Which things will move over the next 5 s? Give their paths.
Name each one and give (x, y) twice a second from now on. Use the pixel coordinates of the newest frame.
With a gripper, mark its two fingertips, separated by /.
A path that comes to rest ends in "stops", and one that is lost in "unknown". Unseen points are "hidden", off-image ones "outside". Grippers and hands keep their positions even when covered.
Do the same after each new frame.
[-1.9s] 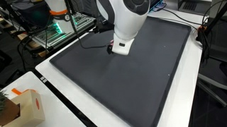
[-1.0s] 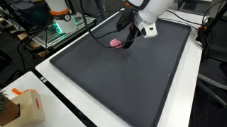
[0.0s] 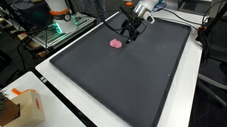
gripper: (127, 43)/(121, 36) (125, 41)/(117, 34) (123, 40)/(115, 33) (124, 40)/(116, 33) (125, 41)/(119, 34) (125, 42)/(122, 34) (123, 47)/(125, 38) (117, 50)/(125, 41) (114, 49)/(126, 42) (111, 48)/(125, 44) (113, 43)/(125, 36)

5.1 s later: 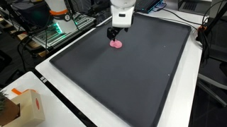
gripper: (113, 41)/(125, 32) (115, 29)/(122, 18) (118, 20)/(119, 10) (119, 18)/(117, 8) (119, 21)/(115, 11) (117, 34)/(111, 24) (120, 43)/(114, 34) (120, 48)/(114, 41) (118, 46)/(116, 44) stops

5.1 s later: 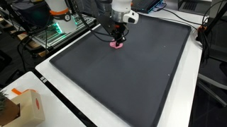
gripper: (117, 46)/(116, 45) (118, 45)/(114, 38) (117, 38)/(115, 27) (109, 41)/(112, 28) (99, 47)/(108, 34) (98, 48)/(110, 39) (100, 47)/(113, 41) (101, 47)/(114, 44) (102, 48)/(116, 46) (106, 49)/(120, 47) (110, 50)/(123, 45)

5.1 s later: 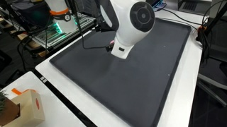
gripper: (110, 50)/(123, 45) (115, 51)/(124, 44) (123, 48)/(127, 39) (126, 44)/(125, 34) (125, 41)/(120, 32) (124, 39)/(115, 32) (121, 38)/(112, 32) (120, 37)/(110, 31) (120, 36)/(111, 31) (123, 36)/(116, 29) (124, 38)/(120, 30)

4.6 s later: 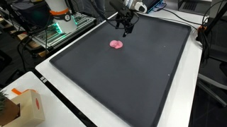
gripper: (124, 37)/(117, 29) (123, 38)/(121, 30) (122, 36)/(123, 27) (121, 27)/(125, 18) (121, 24)/(125, 15) (120, 32)/(124, 23) (115, 44)/(120, 35) (113, 47)/(117, 38) (114, 45)/(116, 41) (115, 43)/(116, 42) (118, 41)/(118, 41)

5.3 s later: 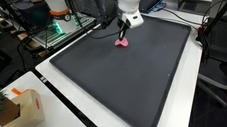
pink putty: (122, 42) (126, 40) (126, 42) (128, 41) (126, 43) (128, 44) stops
gripper: (121, 40)/(121, 40) (123, 38)/(123, 37) (124, 39)/(125, 32) (126, 37)/(128, 27) (124, 37)/(124, 28) (121, 41)/(120, 34) (119, 41)/(120, 33) (118, 41)/(121, 31) (117, 43)/(125, 31) (117, 47)/(128, 35) (120, 51)/(132, 41)

